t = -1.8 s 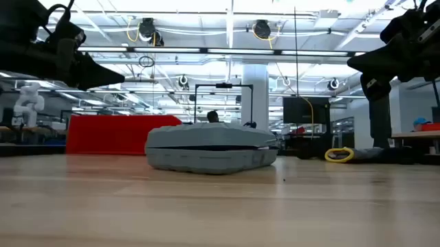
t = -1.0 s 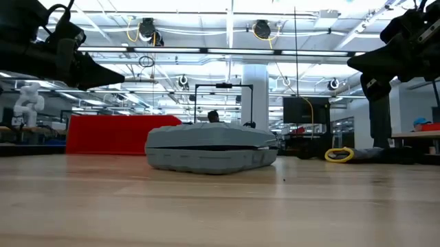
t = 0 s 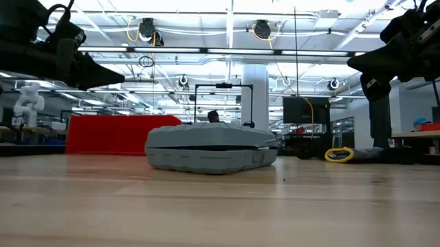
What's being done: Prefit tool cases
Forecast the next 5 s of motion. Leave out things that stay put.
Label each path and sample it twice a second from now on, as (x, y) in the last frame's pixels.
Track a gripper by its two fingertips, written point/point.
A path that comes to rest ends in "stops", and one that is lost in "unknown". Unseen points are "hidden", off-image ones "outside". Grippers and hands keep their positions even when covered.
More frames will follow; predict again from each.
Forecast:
robot's left gripper: (125, 81)/(124, 80) (125, 81)/(124, 80) (124, 81)/(124, 80) (124, 81)/(124, 80) (125, 81)/(124, 80) (124, 81)/(124, 80) (124, 81)/(124, 80) (124, 81)/(124, 80) (124, 81)/(124, 80) (126, 47)/(125, 43) (126, 46)/(125, 42)
robot's right gripper: (348, 64)/(348, 64) (348, 64)/(348, 64) (348, 64)/(348, 64) (348, 64)/(348, 64) (348, 64)/(348, 64) (348, 64)/(348, 64) (348, 64)/(348, 64) (348, 64)/(348, 64) (348, 64)/(348, 64) (349, 38)/(349, 38) (346, 40)/(346, 40)

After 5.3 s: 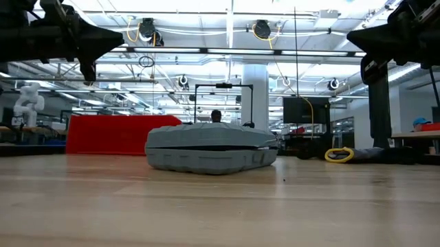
grey plastic tool case: (211, 148) (211, 148) (211, 148) (211, 148) (211, 148) (211, 149) (211, 149) (208, 145) (203, 137) (203, 132) (204, 127)
pink tape measure: hidden hidden hidden hidden hidden hidden hidden hidden (241, 127) (238, 119) (235, 111)
robot's left gripper: (125, 41)/(123, 37) (149, 1)/outside (209, 71)/(210, 70) (173, 87)/(172, 87) (144, 103)/(143, 104) (144, 103)/(143, 104) (149, 101)/(147, 102) (149, 100)/(148, 101) (161, 89)/(161, 90) (177, 12)/(178, 11) outside
robot's right gripper: (347, 37)/(346, 38) outside/(349, 2) (315, 42)/(310, 46) (303, 102)/(296, 100) (284, 126)/(278, 121) (276, 151)/(271, 144) (270, 149)/(269, 148) (267, 142)/(267, 141) (248, 112)/(248, 112) (233, 90)/(232, 90) (221, 76)/(221, 76)

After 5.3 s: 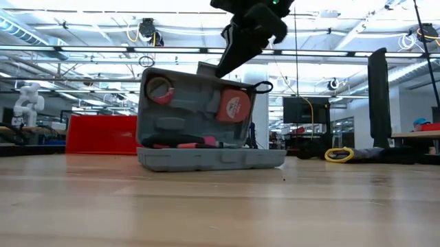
grey plastic tool case: (204, 123) (212, 129) (222, 127) (226, 126) (223, 126) (222, 128) (221, 129) (223, 147) (224, 154) (228, 156) (232, 158)
pink tape measure: (233, 106) (239, 116) (252, 113) (257, 109) (252, 109) (250, 111) (247, 113) hidden hidden hidden hidden
robot's right gripper: (219, 77)/(219, 77) (222, 92)/(222, 92) (228, 89)/(228, 89) (240, 77)/(239, 77) (233, 85)/(233, 85) (229, 95)/(229, 95) (228, 91)/(228, 93) (231, 98)/(229, 96) (218, 130)/(218, 130) (223, 157)/(223, 157) (221, 114)/(221, 114)

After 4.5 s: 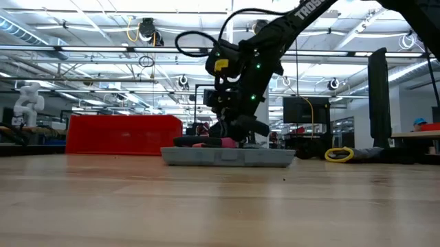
grey plastic tool case: (228, 156) (232, 158) (232, 158) (238, 158) (244, 158) (245, 158) (243, 158) (249, 160) (269, 163) (295, 165) (308, 165)
robot's left gripper: outside outside (190, 70)/(190, 71) (208, 120)/(206, 121) (192, 150)/(191, 150) (196, 146)/(194, 145) (201, 124)/(200, 125) (185, 147)/(184, 148) (182, 150)/(181, 149) (203, 134)/(202, 132) (209, 129)/(209, 130)
robot's right gripper: (223, 157)/(223, 157) (221, 114)/(221, 114) (269, 91)/(269, 91) (259, 133)/(259, 133) (285, 156)/(285, 156) (285, 144)/(285, 144) (275, 111)/(275, 111) (287, 86)/(287, 86) (294, 87)/(294, 87) (291, 86)/(291, 86) (287, 93)/(286, 93)

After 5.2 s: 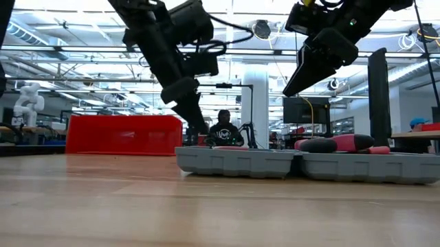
robot's left gripper: (205, 130)/(205, 131) (205, 132)/(207, 131) (205, 142)/(207, 140) (212, 142)/(214, 140) (210, 157)/(212, 154) (212, 151)/(212, 151) (218, 122)/(218, 122) (207, 131)/(204, 131) (213, 137)/(204, 144) (217, 139)/(208, 146) (218, 153)/(208, 160)

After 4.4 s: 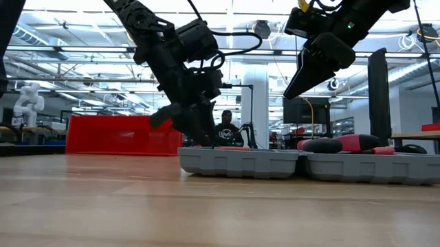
grey plastic tool case: (312, 166) (313, 166) (315, 166) (312, 166) (303, 165) (293, 164) stops
pink tape measure: (232, 152) (233, 152) (234, 152) (228, 147) (211, 132) (193, 117) (180, 126) (167, 139) (176, 142) stops
robot's left gripper: (217, 138)/(208, 145) (217, 155)/(207, 162) (219, 151)/(215, 154) (216, 142)/(216, 142) (226, 76)/(226, 76) (191, 82)/(191, 82) (175, 93)/(175, 93) (172, 112)/(171, 113) (165, 104)/(161, 112) (178, 106)/(174, 109) (181, 120)/(177, 122)
robot's right gripper: (287, 97)/(286, 95) (286, 96)/(285, 94) (285, 95)/(284, 94) (285, 95)/(284, 94) (285, 95)/(284, 94) (286, 96)/(285, 95) (291, 105)/(290, 103) (291, 105)/(290, 103) (291, 105)/(290, 103) (263, 91)/(258, 98) (201, 132)/(203, 135)

